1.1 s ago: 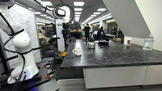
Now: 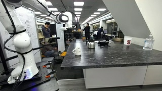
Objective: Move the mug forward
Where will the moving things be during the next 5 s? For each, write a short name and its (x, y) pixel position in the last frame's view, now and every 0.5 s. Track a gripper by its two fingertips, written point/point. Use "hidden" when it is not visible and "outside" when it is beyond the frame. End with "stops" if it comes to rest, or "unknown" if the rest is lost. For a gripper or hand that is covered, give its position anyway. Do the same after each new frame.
white mug: (77, 52) (77, 52) (77, 52) (77, 52) (77, 52) (79, 51) (84, 49) (88, 48) (90, 51) (90, 52) (91, 53)
gripper: (71, 42)/(67, 41) (75, 45)/(70, 44) (77, 47)/(73, 46) (78, 50)/(74, 49) (77, 51)/(75, 51) (77, 51)/(76, 51) (82, 49)/(82, 48) (86, 47)/(86, 47) (89, 50)/(88, 50) (89, 51)/(89, 51) (91, 49)/(88, 48)

